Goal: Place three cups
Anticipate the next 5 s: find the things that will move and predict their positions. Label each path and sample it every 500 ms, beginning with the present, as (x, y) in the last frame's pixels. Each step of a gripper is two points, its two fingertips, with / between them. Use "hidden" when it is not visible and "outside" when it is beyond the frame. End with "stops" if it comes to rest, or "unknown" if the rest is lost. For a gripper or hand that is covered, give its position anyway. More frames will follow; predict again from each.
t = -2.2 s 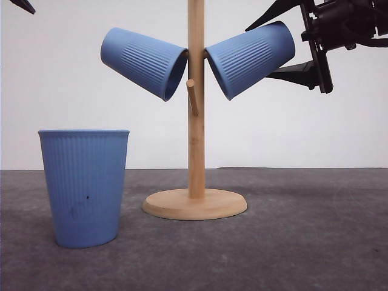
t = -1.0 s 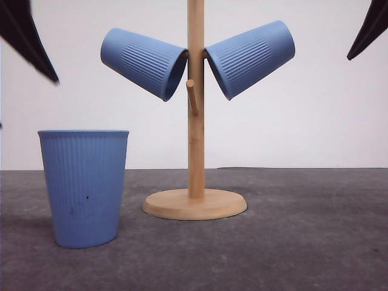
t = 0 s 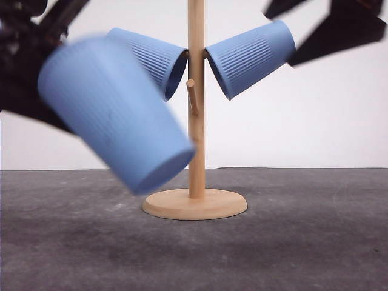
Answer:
blue ribbed cup: (115, 112) (187, 38) (242, 6) (229, 7) (201, 33) (188, 78) (200, 98) (190, 113) stops
left gripper: (94, 130)/(87, 139) (157, 64)/(153, 72) (182, 14)/(185, 40) (116, 0)/(124, 36) (57, 0)/(64, 28) (43, 0)/(49, 21) (42, 0)/(48, 21) (41, 0)/(46, 22) (39, 0)/(42, 26) (24, 4)/(18, 47) (25, 33)/(15, 42)
right gripper: (265, 16)/(288, 64) (228, 0)/(251, 34) (236, 0)/(258, 30) (240, 0)/(261, 26) (215, 13)/(230, 48) (179, 36)/(187, 101) (185, 59)/(196, 121) (175, 58)/(200, 119) (215, 34)/(258, 107) (347, 52)/(387, 115) outside

